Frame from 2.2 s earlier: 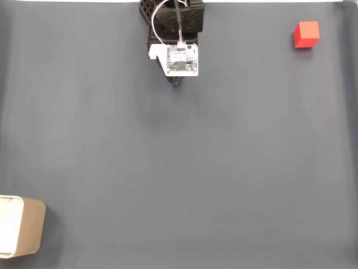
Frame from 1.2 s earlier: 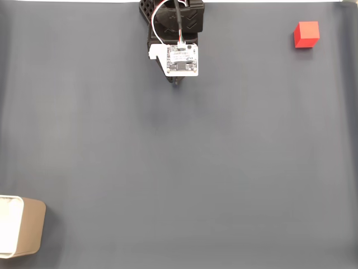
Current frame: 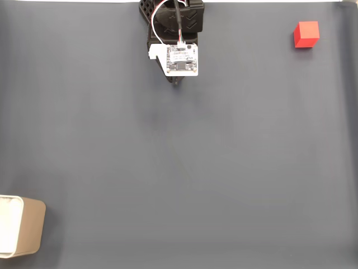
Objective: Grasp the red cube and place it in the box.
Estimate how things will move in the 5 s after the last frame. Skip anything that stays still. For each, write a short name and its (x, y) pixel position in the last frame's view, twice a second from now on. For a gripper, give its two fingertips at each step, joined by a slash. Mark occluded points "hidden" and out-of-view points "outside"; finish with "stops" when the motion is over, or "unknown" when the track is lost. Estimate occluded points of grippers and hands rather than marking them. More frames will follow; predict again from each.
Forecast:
black robot gripper: (171, 82)/(177, 83) (171, 82)/(177, 83) (171, 83)/(177, 85) (172, 91)/(178, 92) (172, 98)/(178, 100) (174, 105)/(181, 107) (188, 109)/(195, 109) (219, 109)/(226, 108) (230, 105)/(238, 102) (256, 71)/(263, 62) (281, 37)/(288, 22)

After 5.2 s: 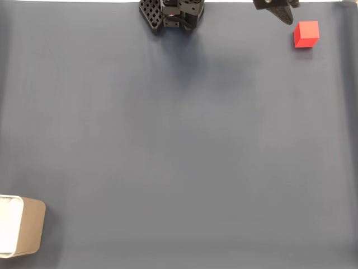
black robot gripper: (291, 24)/(298, 6) (302, 22)/(309, 0) (305, 29)/(309, 0) (304, 33)/(308, 0) (302, 40)/(306, 3) (299, 48)/(303, 9) (302, 50)/(304, 12) (305, 54)/(307, 16) (310, 50)/(310, 15) (314, 47)/(313, 14) (311, 48)/(311, 19)

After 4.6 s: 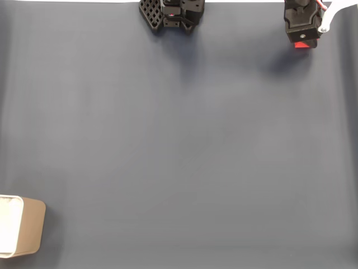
red cube: (307, 35) (307, 35) (306, 34) (301, 33) (296, 32) (300, 55) (312, 94) (260, 141) (173, 168) (109, 186) (45, 203)
black robot gripper: (314, 47)/(313, 15) (310, 49)/(310, 20) (312, 45)/(311, 24) (305, 45)/(306, 23) (299, 45)/(300, 23) (299, 69)/(307, 46) (303, 109)/(323, 85) (246, 155)/(277, 145) (157, 178)/(191, 181) (93, 192)/(126, 202) (29, 205)/(60, 224)

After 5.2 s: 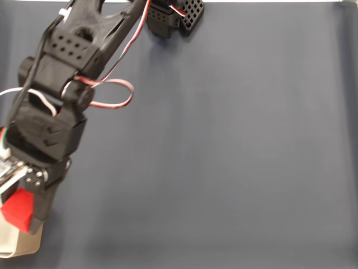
red cube: (20, 210) (1, 216) hidden hidden hidden hidden (8, 217) stops
black robot gripper: (3, 210)/(34, 233) (0, 212)/(5, 236) (0, 209)/(0, 234) (0, 210)/(0, 235) (0, 211)/(0, 236) (0, 212)/(3, 241) (0, 213)/(10, 252) (0, 213)/(13, 257) (0, 213)/(5, 247) (14, 218)/(18, 236) (51, 216)/(60, 222)

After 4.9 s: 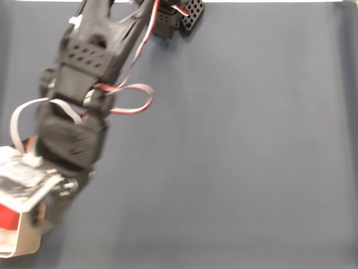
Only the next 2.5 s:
black robot gripper: (32, 225)/(41, 231) (124, 179)/(132, 183) (167, 130)/(174, 131) (171, 111)/(177, 113) (169, 92)/(176, 94) (170, 82)/(175, 83)

